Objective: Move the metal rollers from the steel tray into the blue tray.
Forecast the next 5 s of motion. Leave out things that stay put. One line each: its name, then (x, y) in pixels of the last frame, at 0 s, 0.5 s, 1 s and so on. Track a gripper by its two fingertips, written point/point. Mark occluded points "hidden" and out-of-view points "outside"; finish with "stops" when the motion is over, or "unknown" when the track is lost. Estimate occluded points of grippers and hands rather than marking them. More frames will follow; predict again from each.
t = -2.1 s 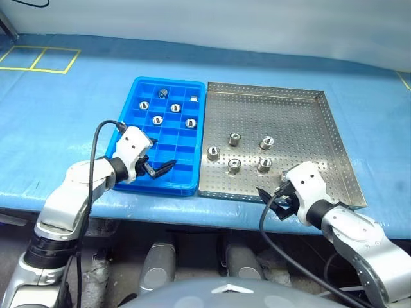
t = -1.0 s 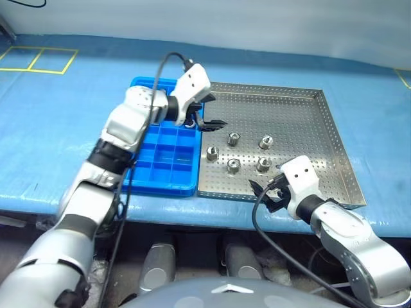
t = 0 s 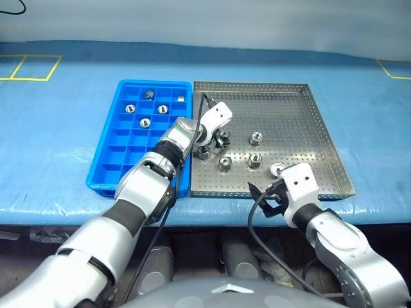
metal roller: (224, 137) (222, 130) (195, 122) (165, 127) (136, 132) hidden hidden hidden hidden hidden hidden
metal roller: (204, 153) (203, 152) (207, 152) (212, 153) (218, 153) (214, 153) (211, 153) (208, 140) (205, 125) (202, 110) (175, 127)
metal roller: (256, 139) (256, 139) (260, 140) (266, 142) (272, 144) (268, 143) (264, 141) (261, 140) (258, 138) (254, 137) (261, 140)
metal roller: (254, 160) (254, 160) (259, 162) (264, 164) (269, 166) (266, 165) (262, 163) (259, 162) (256, 161) (253, 160) (259, 162)
metal roller: (277, 170) (277, 170) (282, 172) (287, 175) (292, 178) (289, 176) (286, 174) hidden hidden hidden hidden
left gripper: (227, 132)/(231, 142) (224, 126)/(228, 134) (195, 118)/(201, 124) (163, 123)/(172, 127) (130, 129)/(143, 130) (168, 131)/(178, 143) (218, 135)/(215, 160) (215, 126)/(213, 146) (211, 115)/(212, 129) (207, 104)/(212, 112) (175, 119)/(185, 123)
right gripper: (248, 182)/(277, 169) (247, 180)/(275, 168) (234, 179)/(261, 164) (219, 179)/(243, 160) (204, 178)/(225, 157) (213, 176)/(236, 157) (222, 175)/(247, 159) (223, 174)/(249, 158) (222, 171)/(249, 156) (222, 169)/(249, 153) (215, 171)/(240, 153)

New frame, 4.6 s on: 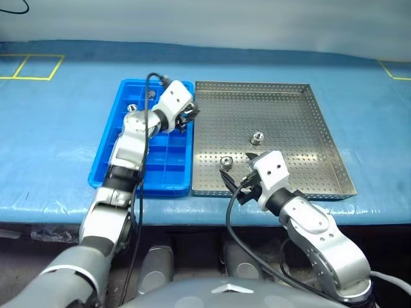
metal roller: hidden hidden (136, 132) (137, 132) (128, 135) (125, 136) (128, 135) (137, 132) (145, 129) (147, 129) hidden
metal roller: (188, 114) (172, 130) (155, 146) (149, 152) hidden (138, 156) (142, 155) (150, 152) (157, 150) (159, 150) hidden
metal roller: (226, 164) (230, 164) (234, 165) (236, 165) (233, 164) (228, 163) (207, 162) (175, 160) (143, 158) hidden hidden
metal roller: (257, 139) (261, 140) (266, 142) (268, 142) (264, 141) (259, 138) (261, 140) (269, 143) (277, 146) (279, 146) hidden
metal roller: (256, 160) (260, 162) (265, 164) (267, 164) (259, 162) (257, 161) (260, 162) (267, 165) (273, 168) (275, 168) hidden
metal roller: hidden hidden (289, 175) (290, 175) (286, 173) (280, 170) (283, 172) (290, 176) (297, 181) (299, 182) hidden
left gripper: (192, 105)/(199, 112) (171, 123)/(181, 126) (150, 140)/(163, 141) (158, 124)/(182, 132) (210, 124)/(226, 145) (231, 150)/(236, 171) (209, 156)/(215, 170) (174, 154)/(183, 161) (138, 152)/(152, 152) (121, 153)/(147, 153) (135, 138)/(169, 142)
right gripper: (219, 169)/(245, 153) (214, 172)/(239, 153) (209, 174)/(232, 154) (214, 174)/(238, 155) (230, 178)/(256, 162) (237, 180)/(266, 166) (228, 179)/(254, 163) (210, 177)/(233, 158) (192, 176)/(212, 152) (187, 177)/(205, 152) (211, 164)/(234, 145)

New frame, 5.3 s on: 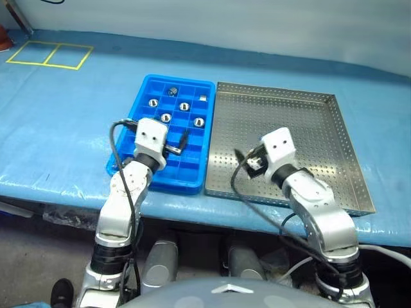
metal roller: hidden (133, 133) (132, 133) (132, 133) (137, 131) (141, 130) (144, 129) (146, 128) (140, 130) (137, 131) (134, 132)
metal roller: hidden (144, 155) (143, 155) (142, 155) (148, 153) (151, 152) (154, 151) (156, 151) (151, 152) (149, 153) (146, 153)
metal roller: (126, 165) (119, 169) (118, 169) (117, 169) (123, 167) (126, 165) (129, 163) (130, 162) (125, 164) (123, 165) (120, 166)
metal roller: hidden (268, 142) (265, 141) (242, 126) (200, 127) (180, 133) (179, 135) (180, 136) (175, 137) (173, 138) (170, 138)
metal roller: hidden (265, 164) (263, 165) (263, 164) (269, 165) (273, 167) (275, 168) (275, 169) (271, 167) (269, 168) (265, 163)
metal roller: hidden (287, 176) hidden hidden (293, 179) (296, 181) (298, 183) hidden hidden hidden hidden
left gripper: (155, 121)/(188, 130) (209, 137)/(231, 159) (211, 153)/(231, 176) (191, 147)/(215, 164) (171, 150)/(198, 163) (164, 152)/(191, 165) (162, 154)/(188, 166) (170, 150)/(196, 163) (177, 149)/(202, 163) stops
right gripper: (234, 150)/(263, 137) (256, 137)/(289, 132) (256, 140)/(273, 137) (234, 125)/(250, 121) (192, 126)/(207, 121) (173, 134)/(186, 128) (167, 135)/(188, 127) (218, 125)/(246, 114) (253, 143)/(281, 136) (257, 156)/(278, 151) (258, 162)/(274, 158)

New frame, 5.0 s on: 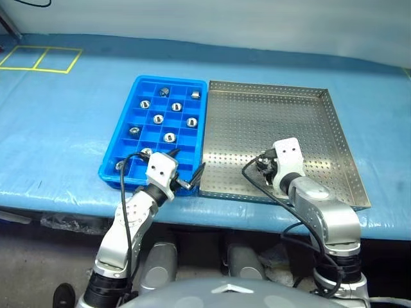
metal roller: (134, 132) (143, 129) (151, 127) (157, 126) (151, 127) (138, 131) (133, 133) (137, 131) (141, 130) (149, 128) (154, 127)
metal roller: (146, 153) (153, 151) (160, 150) (166, 149) (161, 150) (154, 152) hidden hidden (152, 152) (159, 150) (163, 149)
metal roller: (120, 166) (128, 163) (135, 160) (141, 158) (135, 160) (123, 165) (118, 167) (122, 165) (126, 163) (133, 160) (137, 158)
metal roller: (170, 138) (177, 137) (185, 136) (190, 136) (185, 137) (173, 138) (168, 138) (172, 138) (175, 137) (183, 136) (187, 136)
metal roller: (265, 163) (241, 159) (216, 155) (209, 158) (199, 157) (188, 155) (186, 155) (189, 154) (192, 154) hidden hidden
metal roller: hidden hidden (313, 191) (316, 192) (315, 192) hidden (283, 170) (252, 155) (222, 141) (194, 151) (178, 167)
left gripper: (180, 148)/(205, 163) (165, 151)/(192, 165) (150, 155)/(179, 166) (146, 155)/(176, 166) (154, 148)/(183, 161) (167, 137)/(195, 154) (170, 139)/(197, 155) (157, 145)/(184, 159) (143, 151)/(172, 163) (137, 155)/(166, 166) (137, 155)/(167, 166)
right gripper: (258, 162)/(274, 158) (233, 159)/(248, 154) (208, 156)/(222, 150) (201, 159)/(215, 153) (220, 162)/(248, 146) (271, 158)/(303, 153) (270, 160)/(298, 158) (242, 150)/(263, 146) (213, 141)/(229, 135) (188, 151)/(206, 141) (176, 167)/(199, 150)

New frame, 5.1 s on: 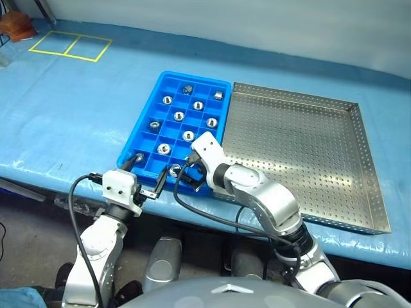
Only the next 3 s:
metal roller: (155, 126) hidden hidden hidden hidden hidden (132, 133)
metal roller: (164, 149) hidden hidden hidden hidden hidden (145, 155)
metal roller: (138, 158) (130, 162) (122, 166) (118, 168) (119, 168) hidden hidden
metal roller: (188, 136) (180, 137) (170, 139) stops
metal roller: (175, 171) (169, 170) (161, 171) stops
left gripper: (137, 155)/(168, 166) (144, 142)/(173, 155) (154, 130)/(181, 143) (159, 125)/(185, 139) (155, 124)/(181, 138) (146, 122)/(173, 134) (123, 119)/(153, 126)
right gripper: (173, 170)/(198, 152) (199, 163)/(227, 149) (230, 157)/(260, 147) (243, 154)/(274, 146) (244, 152)/(275, 144) (248, 146)/(280, 140) (255, 143)/(288, 139)

